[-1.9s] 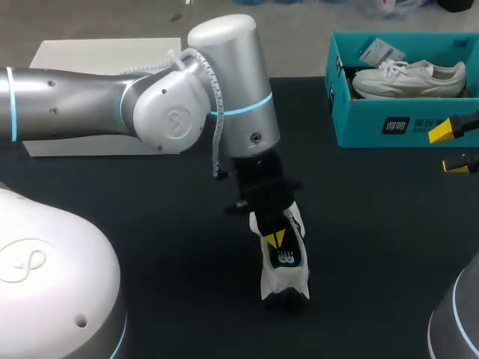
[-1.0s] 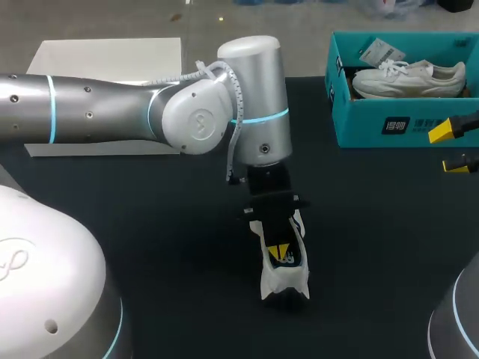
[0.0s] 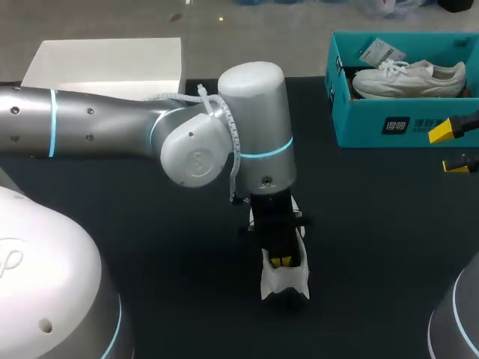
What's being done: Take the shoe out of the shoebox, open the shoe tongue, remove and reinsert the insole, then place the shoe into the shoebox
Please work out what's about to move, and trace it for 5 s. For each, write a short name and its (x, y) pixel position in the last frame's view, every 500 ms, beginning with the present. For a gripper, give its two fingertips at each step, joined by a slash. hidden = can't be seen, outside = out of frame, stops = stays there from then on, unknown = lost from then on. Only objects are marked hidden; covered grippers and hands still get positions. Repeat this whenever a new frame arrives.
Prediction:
robot's left gripper: (284, 266)/(283, 266) (288, 278)/(287, 278) (291, 281)/(290, 281) (290, 286)/(290, 286) (290, 273)/(289, 273) (286, 269)/(285, 269) (286, 254)/(285, 254) (284, 237)/(283, 237) (290, 233)/(274, 235) (302, 233)/(262, 238) (300, 208)/(260, 217)

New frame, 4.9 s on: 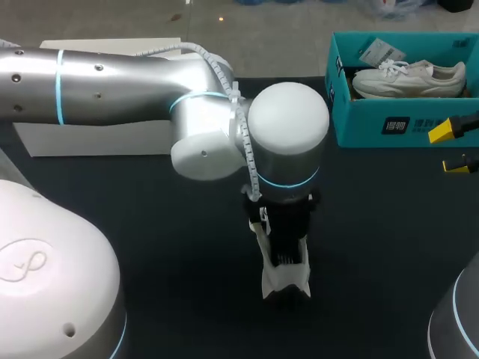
robot's left gripper: (301, 213)/(262, 222) (284, 210)/(263, 214) (276, 216)/(275, 216) (275, 229)/(275, 229) (279, 220)/(279, 220) (280, 218)/(279, 218) (273, 216)/(272, 217) (281, 214)/(281, 214) (289, 227)/(290, 228) (288, 237)/(288, 238) (286, 242)/(286, 243)

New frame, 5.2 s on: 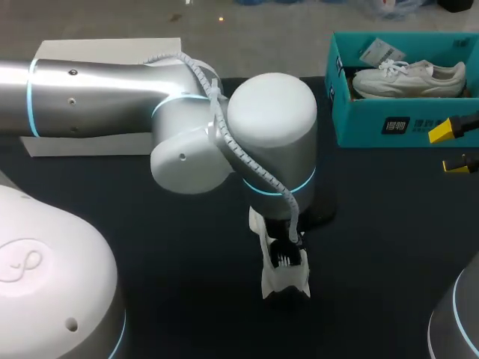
white sneaker with black logo: (279, 242) (279, 242) (279, 242) (279, 242) (279, 242) (278, 239) (276, 236) (275, 229) (275, 207) (273, 189) (268, 173)
robot's left gripper: (287, 247)/(287, 248) (279, 246)/(291, 273) (291, 254)/(302, 294) (289, 264)/(298, 304) (283, 267)/(291, 302) (285, 275)/(289, 297) (288, 290)/(289, 297) (288, 285)/(289, 291) (291, 264)/(293, 271) (292, 251)/(293, 258) (288, 251)/(289, 259)

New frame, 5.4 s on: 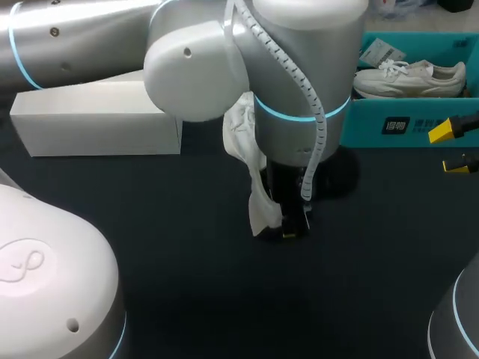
white sneaker with black logo: (264, 161) (223, 143) (182, 126) (138, 111) (101, 108) (91, 107) (78, 97) (61, 81) (45, 66) (43, 64) (50, 63)
robot's left gripper: (287, 228)/(289, 235) (273, 216)/(274, 223) (204, 178)/(206, 183) (148, 155)/(149, 160) (100, 132)/(101, 136) (96, 133)/(96, 137) (63, 121)/(62, 125) (30, 99)/(28, 103) (36, 93)/(35, 97) (33, 91)/(31, 95) (17, 91)/(13, 95)

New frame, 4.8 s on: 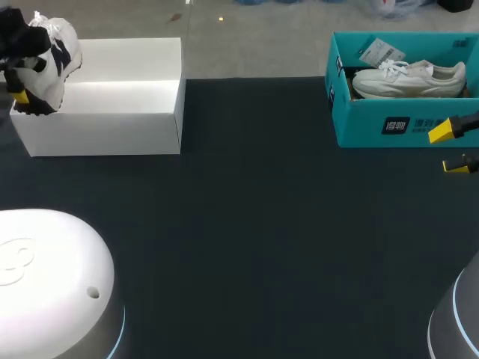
white sneaker with black logo: (46, 64) (55, 60) (64, 64) (65, 73) (63, 80) (67, 79) (79, 82) (91, 85) (97, 100) (103, 115) (103, 119)
robot's left gripper: (27, 98)/(24, 102) (15, 88)/(9, 90) (14, 89)/(8, 91) (1, 85)/outside outside (6, 76)/outside (16, 71)/(10, 70) (35, 85)/(29, 85) (45, 106)/(39, 106) (50, 119)/(45, 118) (55, 116)/(41, 114)

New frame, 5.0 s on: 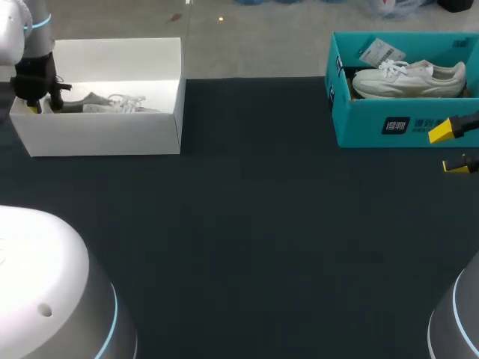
robot's left gripper: (55, 116)/(41, 114) (62, 96)/(27, 95) (60, 73)/(23, 79) stops
robot's right gripper: (429, 141)/(442, 166) (429, 141)/(443, 166) (430, 141)/(443, 166) (456, 91)/(476, 102) (464, 31)/outside (460, 35)/outside (439, 38)/(474, 38) (443, 39)/outside (441, 45)/outside (443, 49)/outside (444, 63)/outside

